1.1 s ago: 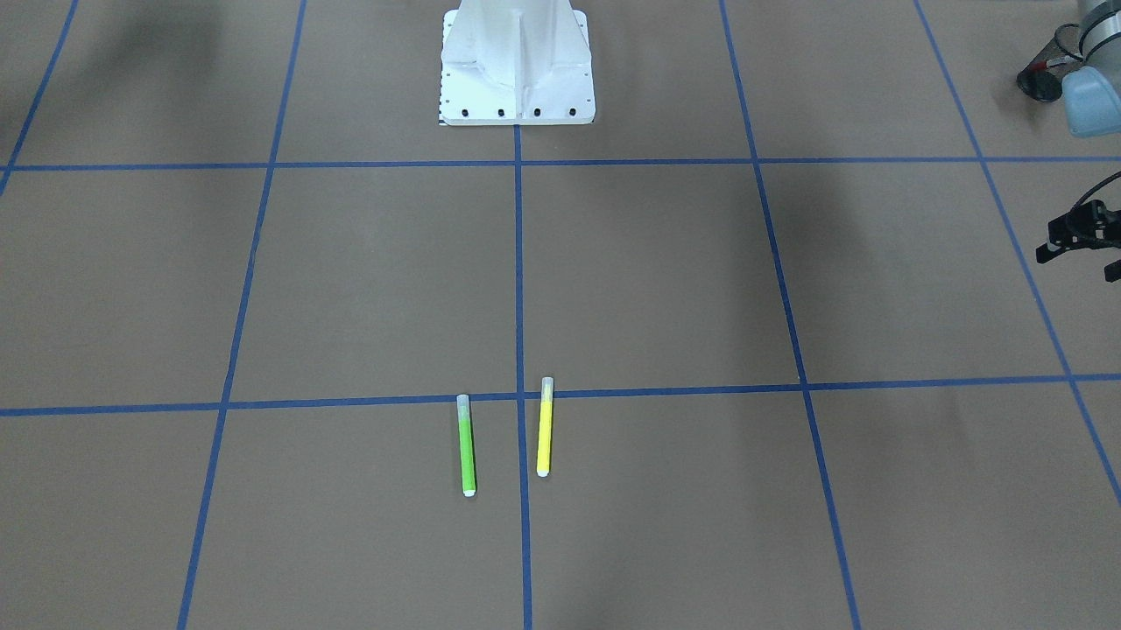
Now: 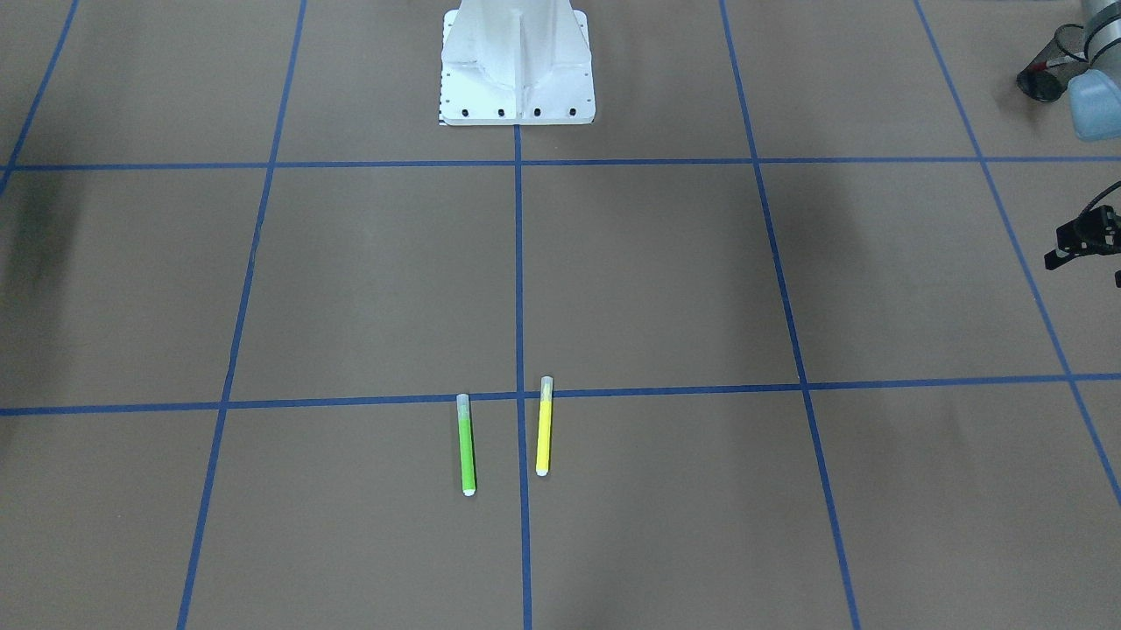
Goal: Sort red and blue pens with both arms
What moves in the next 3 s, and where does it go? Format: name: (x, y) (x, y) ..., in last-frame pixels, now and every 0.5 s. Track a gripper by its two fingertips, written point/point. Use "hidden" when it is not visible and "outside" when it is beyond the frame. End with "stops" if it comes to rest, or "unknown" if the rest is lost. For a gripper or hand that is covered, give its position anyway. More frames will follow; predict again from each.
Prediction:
robot's left gripper: (1104, 278)/(1039, 262) (1110, 277)/(1045, 262) (1114, 274)/(1049, 260) outside/(1064, 263) outside/(1072, 260) stops

